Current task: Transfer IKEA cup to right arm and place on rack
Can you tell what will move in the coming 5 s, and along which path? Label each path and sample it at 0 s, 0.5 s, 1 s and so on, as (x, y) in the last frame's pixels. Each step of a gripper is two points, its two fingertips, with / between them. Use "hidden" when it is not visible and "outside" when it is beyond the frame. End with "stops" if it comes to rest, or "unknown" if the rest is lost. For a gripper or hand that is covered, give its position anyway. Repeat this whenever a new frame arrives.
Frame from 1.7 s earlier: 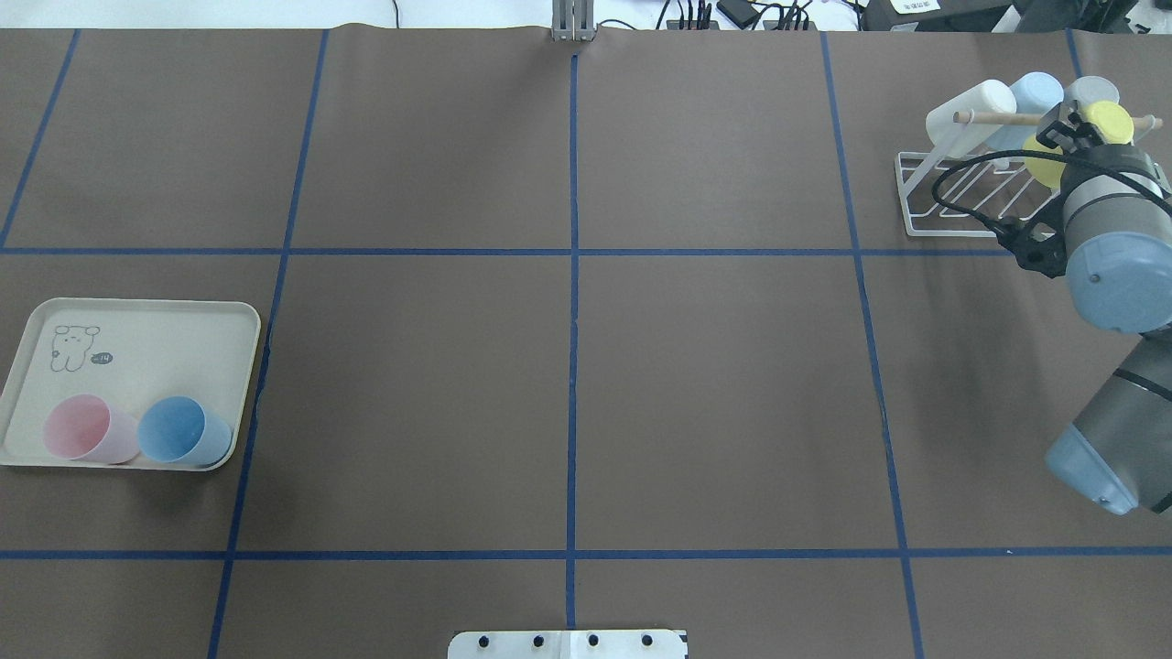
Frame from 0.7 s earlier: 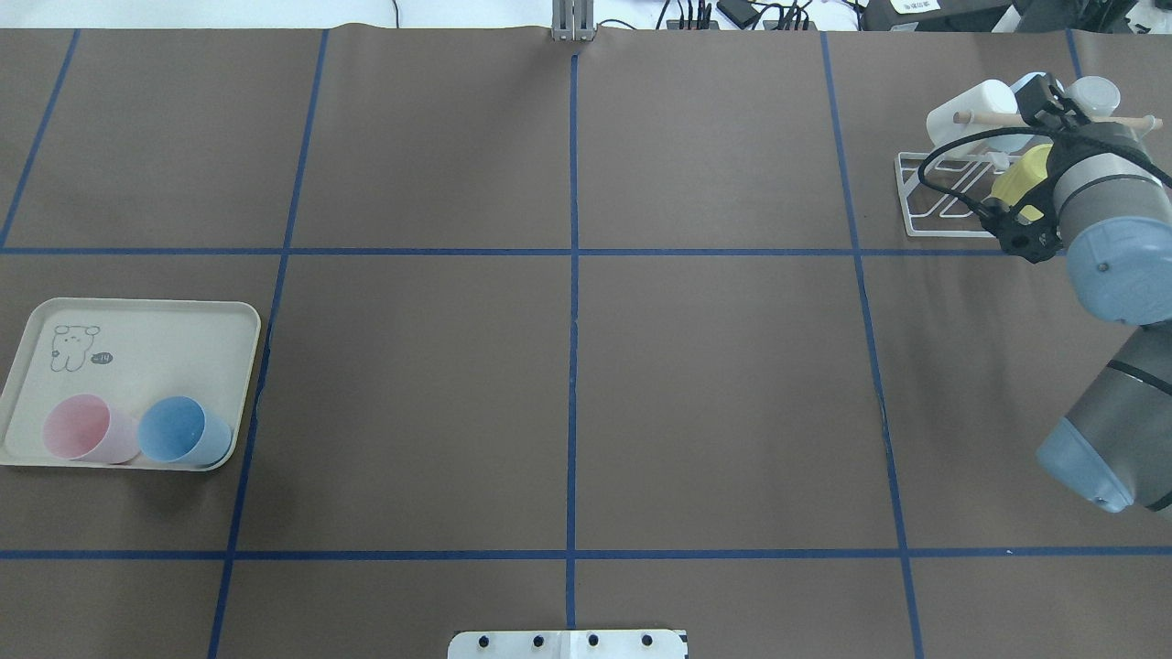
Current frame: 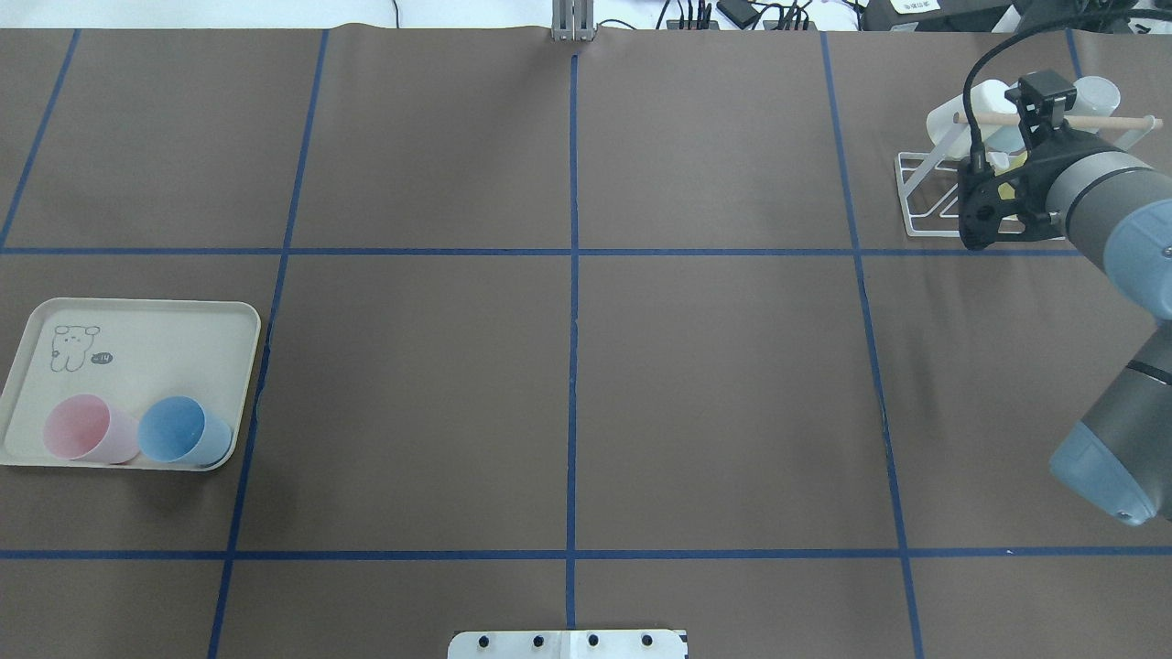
pink cup: (90, 428) (90, 428) (90, 428) (90, 428) (90, 428) (90, 428) (90, 428) (90, 424) (82, 387) (82, 318) (214, 247)
robot's left gripper: outside outside outside/(63, 341) (15, 371)/(81, 388) outside/(59, 407) (25, 403)/(71, 416) (48, 410)/(72, 417) (60, 411)/(61, 412) (45, 381)/(46, 382) (30, 309)/(31, 310) (164, 238)/(164, 238)
robot's right gripper: (1016, 169)/(1014, 95) (913, 232)/(956, 159) (844, 290)/(888, 227) (822, 307)/(864, 244) (819, 308)/(860, 244) (818, 309)/(859, 246) (819, 310)/(860, 247) (818, 311)/(859, 248) (779, 310)/(817, 246) (695, 337)/(728, 269) (590, 380)/(623, 308)

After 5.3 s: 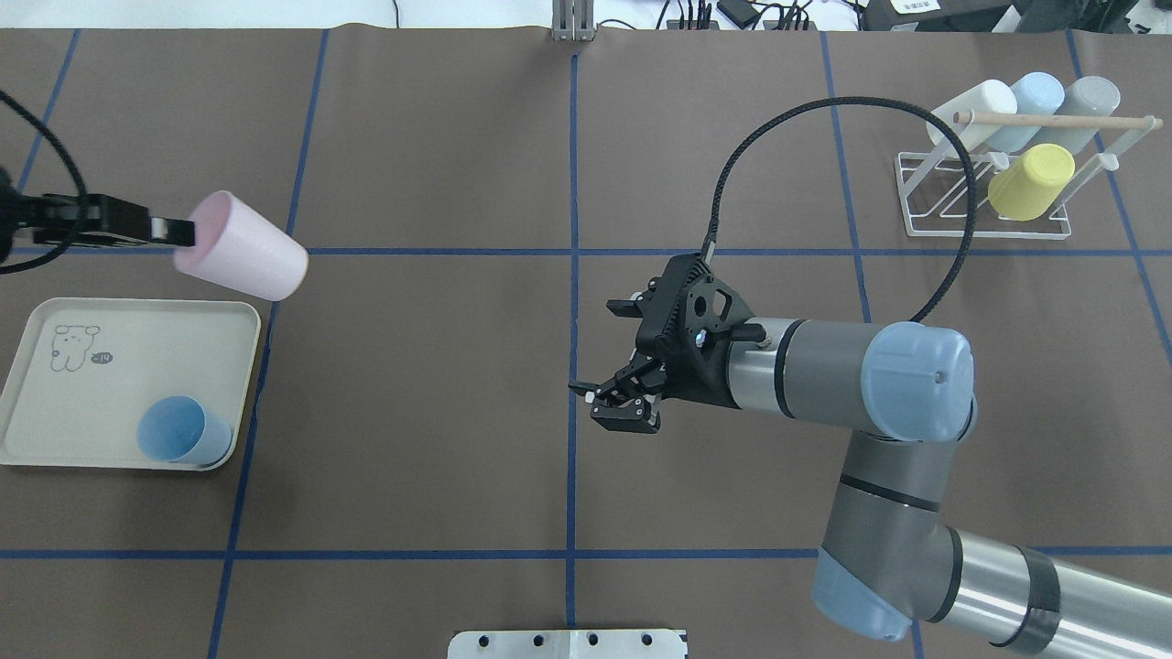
pink cup: (240, 247) (456, 302) (506, 329) (520, 351) (520, 357) (520, 355) (533, 344) (598, 291) (723, 232) (863, 172) (988, 121)
robot's left gripper: (270, 246)/(270, 246) (419, 292)/(420, 291) (461, 319)/(462, 319) (476, 343)/(477, 343) (476, 348)/(477, 348) (475, 348)/(482, 347) (431, 336)/(482, 322) (300, 290)/(360, 292) (44, 250)/(110, 282) outside outside
robot's right gripper: (552, 395)/(587, 320) (526, 412)/(558, 332) (522, 420)/(551, 338) (519, 420)/(548, 337) (516, 417)/(545, 338) (514, 401)/(537, 341) (524, 394)/(548, 336) (581, 335)/(606, 284) (727, 267)/(750, 216) (893, 193)/(912, 137) (1006, 144)/(1010, 85)

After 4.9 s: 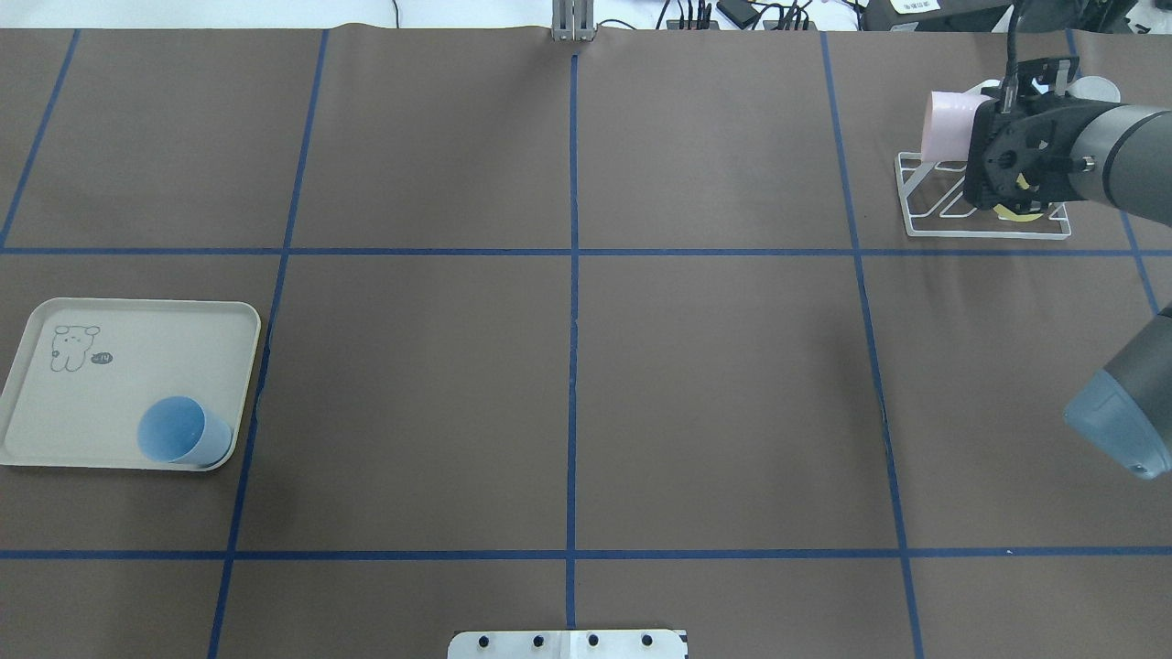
pink cup: (965, 128) (1049, 103) (1057, 118) (1055, 137) (1049, 146) (1042, 149) (1029, 150) (1020, 156) (1013, 166) (980, 185) (980, 185)
robot's right gripper: (977, 156)/(986, 96) (1089, 118)/(1076, 61) (1113, 122)/(1084, 73) (1094, 148)/(1062, 104) (1087, 154)/(1054, 112) (1074, 154)/(1040, 113) (1065, 156)/(1032, 115) (1056, 163)/(1022, 124) (1049, 171)/(1014, 134) (1047, 177)/(1005, 133) (1024, 170)/(980, 113)

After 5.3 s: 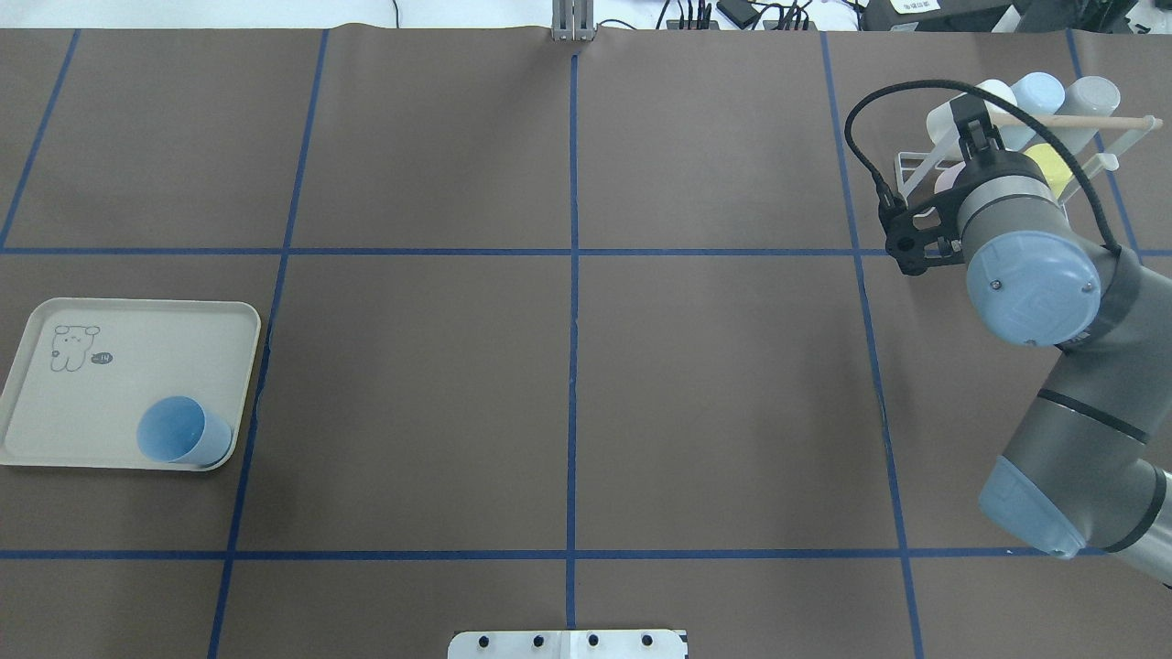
blue cup: (183, 432) (183, 432) (183, 432) (183, 432) (188, 426) (189, 409) (186, 385) (247, 353) (373, 320) (493, 293) (531, 305)
robot's left gripper: outside outside/(40, 291) (91, 343)/(154, 353) (125, 390)/(187, 399) (136, 404)/(180, 411) (154, 406)/(155, 407) (136, 379)/(138, 379) (218, 335)/(219, 335) (368, 296)/(369, 295) (456, 280)/(458, 279) (492, 301)/(493, 300)
robot's right gripper: (993, 179)/(968, 112) (921, 215)/(947, 137) (832, 244)/(889, 180) (811, 252)/(871, 192) (808, 255)/(867, 195) (803, 259)/(862, 199) (768, 268)/(824, 208) (676, 304)/(724, 246) (623, 341)/(666, 280) (560, 355)/(604, 289) (550, 357)/(594, 290)

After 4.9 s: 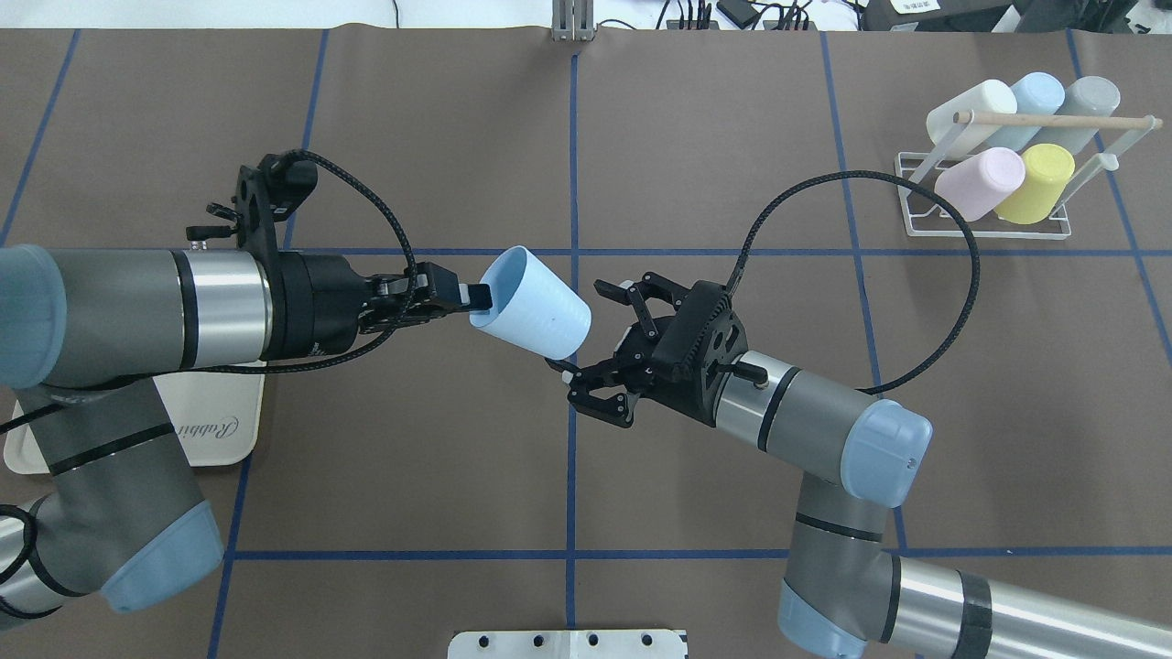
blue cup: (529, 304) (537, 309) (542, 313) (543, 320) (545, 326) (546, 326) (547, 327) (551, 326) (584, 300) (684, 233) (849, 172)
robot's left gripper: (486, 295)/(487, 295) (497, 304)/(499, 303) (502, 305)/(503, 304) (504, 313)/(505, 313) (505, 321)/(506, 320) (506, 324)/(508, 323) (506, 323)/(509, 322) (457, 306)/(508, 290) (334, 283)/(400, 284) (114, 228)/(190, 257) outside/(23, 233)
robot's right gripper: (551, 357)/(595, 290) (547, 363)/(591, 293) (543, 370)/(585, 297) (541, 377)/(582, 303) (540, 377)/(580, 304) (540, 374)/(578, 306) (540, 367)/(570, 312) (542, 368)/(572, 314) (574, 329)/(603, 278) (654, 282)/(679, 225) (858, 208)/(868, 140)

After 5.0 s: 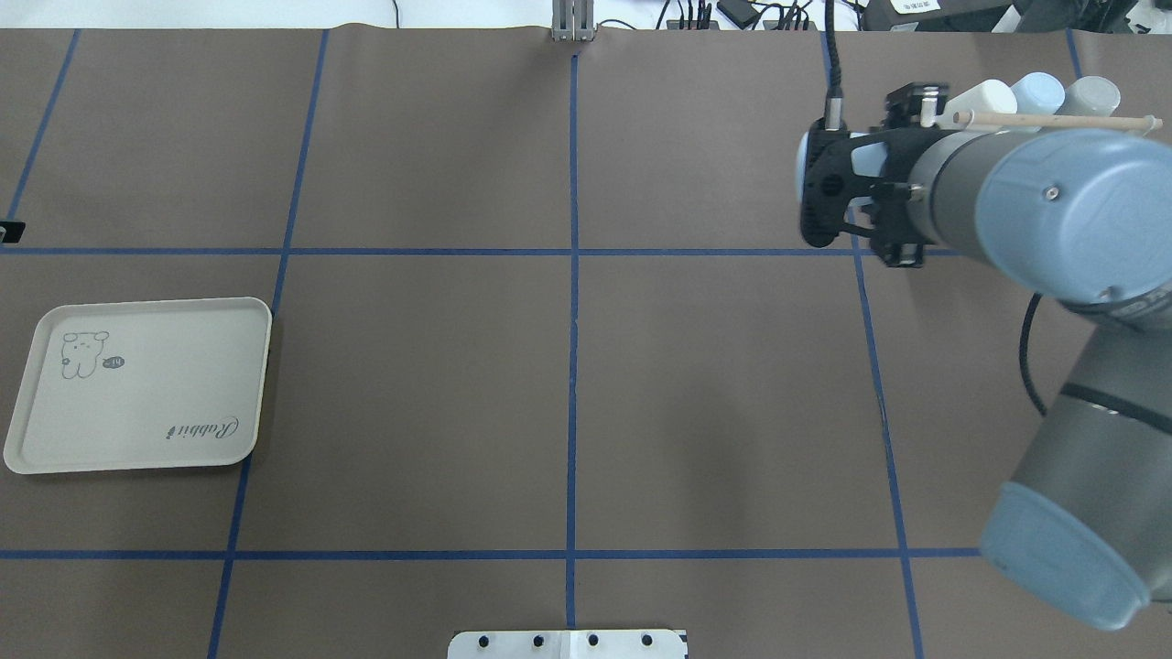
blue cup: (850, 172) (1050, 147) (1167, 163) (1149, 157) (1136, 153) (1132, 152) (1130, 152) (1124, 150) (1112, 156) (1086, 179) (1086, 179)
robot's right gripper: (858, 208)/(868, 140) (1129, 166)/(1107, 98) outside outside outside/(1140, 118) outside/(1145, 113) outside/(1142, 117) (1167, 152)/(1128, 117) (1166, 152)/(1116, 113) (1167, 152)/(1110, 105) outside/(1164, 61)

